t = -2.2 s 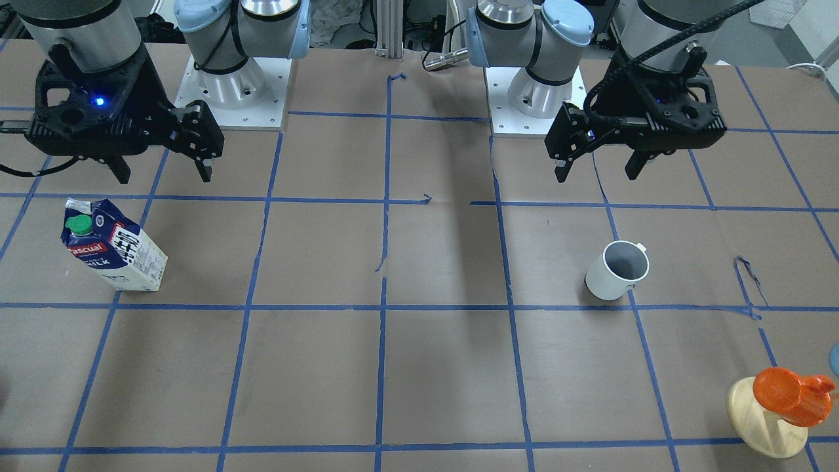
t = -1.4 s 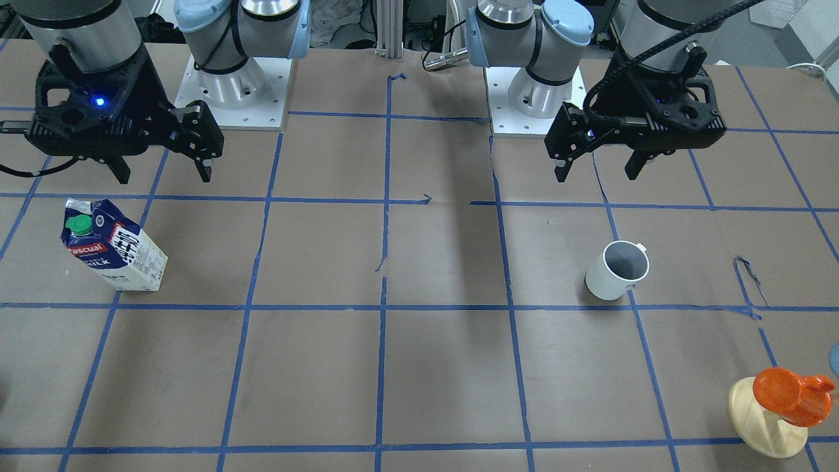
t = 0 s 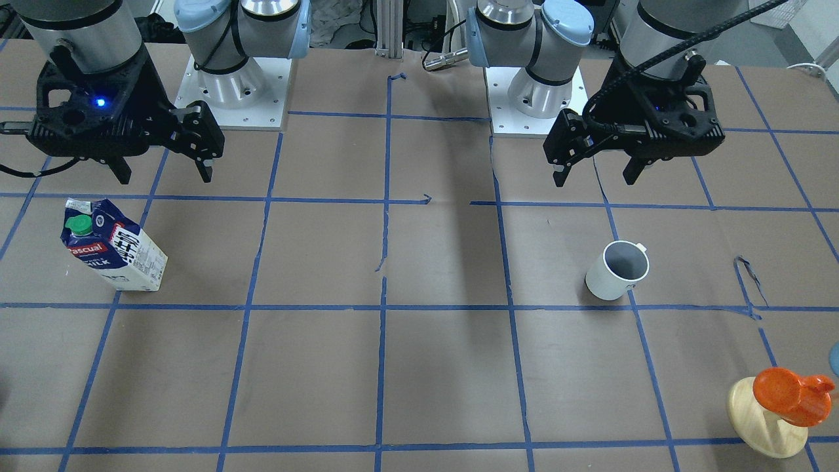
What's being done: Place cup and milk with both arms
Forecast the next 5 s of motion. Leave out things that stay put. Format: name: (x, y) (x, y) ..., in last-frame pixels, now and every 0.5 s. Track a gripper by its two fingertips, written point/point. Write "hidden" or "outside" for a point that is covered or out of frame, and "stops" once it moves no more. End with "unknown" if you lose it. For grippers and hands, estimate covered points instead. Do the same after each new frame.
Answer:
white mug: (616, 270) (616, 270) (616, 270) (616, 270) (616, 270) (616, 270) (583, 265) (537, 257) (491, 249) (443, 250) (395, 256)
robot's left gripper: (623, 180)/(560, 183) (628, 183)/(564, 184) (669, 203)/(608, 199) (686, 240)/(633, 233) (675, 255)/(627, 247) (667, 268)/(622, 262) (645, 269)/(619, 266) (619, 263)/(618, 263) (541, 243)/(539, 243) (449, 238)/(447, 238) (407, 244)/(405, 244)

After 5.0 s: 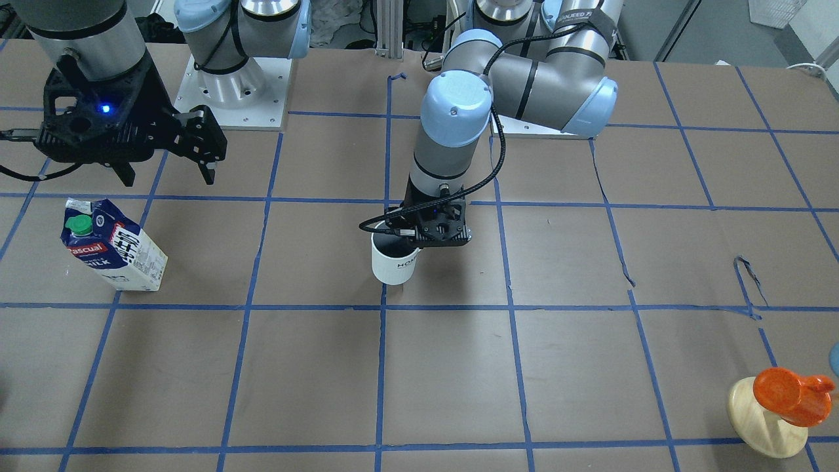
blue and white milk carton: (114, 246) (114, 246) (114, 246) (114, 246) (114, 246) (114, 246) (114, 246) (114, 246) (113, 246) (111, 247) (158, 257)
robot's left gripper: (406, 244)/(404, 244) (417, 237)/(388, 236) (518, 214)/(459, 205) (643, 194)/(573, 185) (642, 190)/(574, 183) (637, 190)/(570, 183) (634, 180)/(569, 178) stops
robot's right gripper: (209, 177)/(135, 180) (209, 178)/(135, 180) (209, 177)/(135, 179) (208, 178)/(135, 180) (209, 177)/(135, 179) (202, 181)/(128, 182) (143, 202)/(74, 207) (115, 213)/(57, 214) (117, 215)/(71, 215) (103, 218)/(81, 219) (144, 223)/(121, 225)

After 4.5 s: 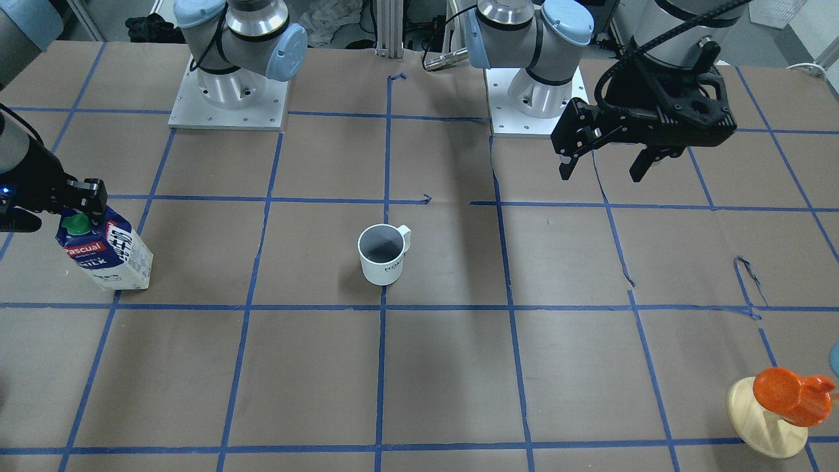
blue and white milk carton: (106, 246) (153, 256) (225, 251) (313, 238) (323, 240) (328, 243) stops
robot's right gripper: (103, 218)/(81, 218) (135, 222)/(112, 224) (251, 215)/(229, 216) (326, 200)/(306, 201) (337, 206)/(318, 207) (338, 210)/(318, 210) (345, 209)/(304, 209) (312, 195)/(248, 192) (243, 172)/(173, 163) (237, 163)/(167, 154) (238, 162)/(168, 153)

